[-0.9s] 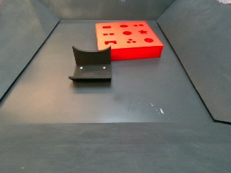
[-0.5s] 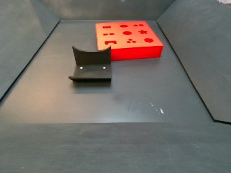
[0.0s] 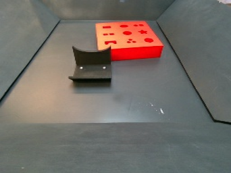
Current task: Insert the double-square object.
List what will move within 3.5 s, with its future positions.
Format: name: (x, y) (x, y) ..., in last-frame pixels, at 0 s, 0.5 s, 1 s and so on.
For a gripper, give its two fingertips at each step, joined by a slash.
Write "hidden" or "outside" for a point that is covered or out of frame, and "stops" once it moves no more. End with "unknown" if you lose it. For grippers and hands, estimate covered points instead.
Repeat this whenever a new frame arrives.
blue-grey double-square peg: (122, 1) (118, 3) (113, 5) (111, 8) (109, 11) (106, 16) (106, 22) (107, 25)
robot gripper: outside outside outside outside outside (105, 5)/(106, 3) (105, 13)/(105, 11) (106, 17)/(106, 14)

